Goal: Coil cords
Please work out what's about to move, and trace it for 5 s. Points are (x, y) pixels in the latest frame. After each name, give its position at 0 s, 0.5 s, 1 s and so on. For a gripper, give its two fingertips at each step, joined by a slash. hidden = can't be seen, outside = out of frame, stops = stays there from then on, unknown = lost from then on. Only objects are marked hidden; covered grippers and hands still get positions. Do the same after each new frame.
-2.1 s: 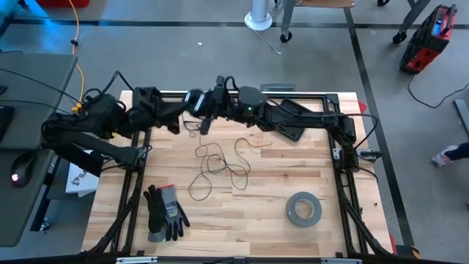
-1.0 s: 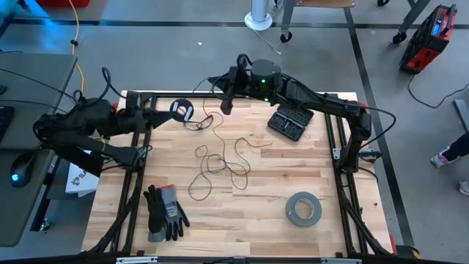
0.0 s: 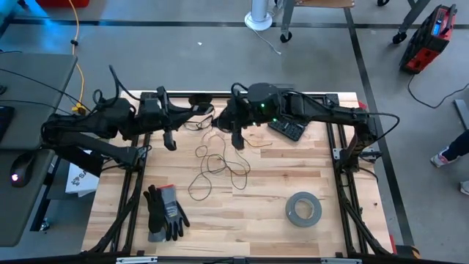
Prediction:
black spool with white labels: (201, 104) (202, 104) (208, 108) (214, 113) (218, 114) (220, 116) (221, 118) (222, 120) (221, 127) stops
robot's left gripper: (196, 111)/(196, 111) (197, 111)/(197, 111) (209, 118)/(209, 118) (209, 119)/(210, 119) (212, 120)/(212, 121) (213, 121)/(213, 122) (213, 121)/(213, 122) (207, 123)/(207, 131) (210, 125)/(211, 134) (209, 125)/(209, 134) (212, 130)/(213, 139)
robot's right gripper: (212, 126)/(212, 124) (228, 110)/(231, 100) (223, 113)/(225, 104) (230, 119)/(230, 110) (226, 123)/(227, 115) (227, 124)/(227, 117) (228, 121)/(228, 121) (227, 125)/(227, 125) (223, 132)/(223, 132) (224, 137)/(224, 137) (224, 133)/(224, 133)

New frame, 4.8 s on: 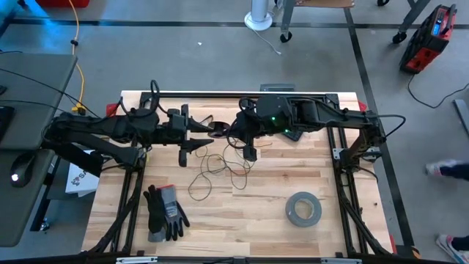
black spool with white labels: (218, 130) (218, 130) (206, 118) (190, 103) (182, 93) (186, 91) (187, 90) stops
robot's left gripper: (212, 130)/(212, 139) (212, 132)/(212, 136) (205, 127)/(205, 127) (175, 100)/(175, 100) (172, 93)/(172, 93) (177, 91)/(177, 91) stops
robot's right gripper: (224, 135)/(224, 135) (224, 133)/(224, 133) (223, 128)/(224, 126) (222, 125)/(224, 116) (211, 130)/(212, 122) (209, 126)/(209, 126) (208, 135)/(208, 125) (211, 125)/(212, 118) (211, 122)/(213, 115) (212, 120)/(213, 116) (211, 121)/(212, 119)

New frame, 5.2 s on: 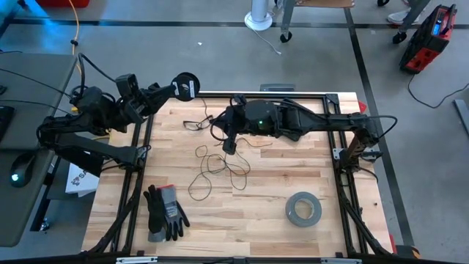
black spool with white labels: (185, 87) (185, 86) (185, 86) (184, 84) (183, 83) (183, 83) (183, 83) (183, 83) (183, 83) (190, 87) (197, 92)
robot's left gripper: (176, 87)/(176, 87) (175, 86)/(175, 86) (175, 86)/(175, 86) (173, 84)/(173, 84) (173, 83)/(173, 83) (173, 83)/(173, 83) (173, 83)/(173, 83) (173, 83)/(173, 83) (173, 83)/(173, 83) (172, 82)/(172, 82) (189, 87)/(189, 87)
robot's right gripper: (211, 122)/(211, 122) (208, 122)/(209, 120) (210, 120)/(212, 113) (209, 122)/(211, 116) (209, 121)/(210, 118) (209, 121)/(210, 118) (208, 118)/(209, 113) (208, 120)/(209, 115) (209, 121)/(210, 116) (208, 119)/(208, 119) (194, 124)/(194, 124)

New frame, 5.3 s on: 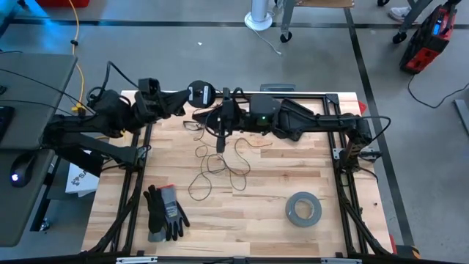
black spool with white labels: (202, 95) (203, 96) (205, 98) (205, 102) (202, 106) (194, 98) (185, 89) (181, 85) (184, 88) (187, 91) (189, 92)
robot's left gripper: (191, 92)/(191, 92) (188, 89)/(188, 89) (190, 90)/(190, 90) (195, 97)/(195, 97) (195, 113)/(195, 113) (184, 119)/(184, 119) (171, 99)/(171, 99) (178, 91)/(178, 91) (176, 95)/(176, 95) (177, 93)/(177, 93) (183, 94)/(183, 94)
robot's right gripper: (193, 118)/(193, 118) (192, 121)/(192, 121) (191, 127)/(191, 127) (191, 115)/(191, 115) (191, 102)/(191, 102) (197, 89)/(197, 89) (211, 88)/(211, 88) (211, 101)/(211, 101) (212, 115)/(213, 110) (210, 121)/(211, 115) (209, 123)/(210, 118)

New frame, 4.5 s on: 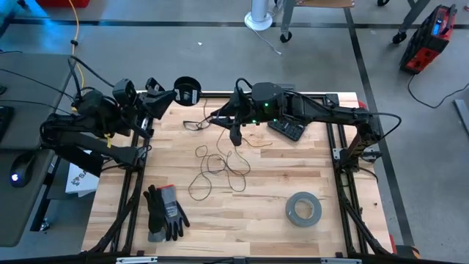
black spool with white labels: (187, 91) (189, 92) (192, 93) (194, 90) (199, 92) (204, 107) (198, 120) (189, 125) (187, 112) (192, 106) (190, 103)
robot's left gripper: (177, 93)/(177, 93) (183, 94)/(183, 94) (183, 94)/(183, 94) (182, 93)/(182, 93) (188, 84)/(188, 84) (195, 99)/(195, 99) (189, 118)/(189, 118) (183, 119)/(183, 119) (182, 112)/(182, 112) (187, 108)/(187, 108) (189, 109)/(189, 109)
robot's right gripper: (210, 121)/(211, 115) (209, 123)/(210, 118) (209, 122)/(210, 119) (209, 122)/(209, 121) (188, 126)/(188, 126) (189, 111)/(189, 111) (192, 99)/(192, 99) (207, 93)/(207, 93) (216, 103)/(216, 103) (211, 116)/(215, 107) (214, 114)/(216, 111)

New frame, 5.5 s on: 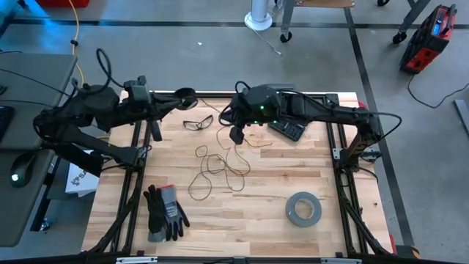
black spool with white labels: (185, 99) (192, 92) (197, 87) (192, 87) (189, 87) (191, 86) (189, 86) (185, 84) stops
robot's left gripper: (180, 100)/(180, 100) (182, 90)/(182, 90) (190, 89)/(190, 89) (166, 84)/(166, 84) (180, 88)/(180, 88) (179, 86)/(179, 86) (179, 86)/(179, 86) (175, 84)/(175, 84) stops
robot's right gripper: (220, 118)/(220, 118) (214, 118)/(214, 118) (210, 119)/(211, 114) (214, 115)/(215, 109) (212, 114)/(213, 108) (213, 113)/(213, 107) (213, 109)/(213, 108) (213, 111)/(214, 106) (214, 113)/(214, 109) stops

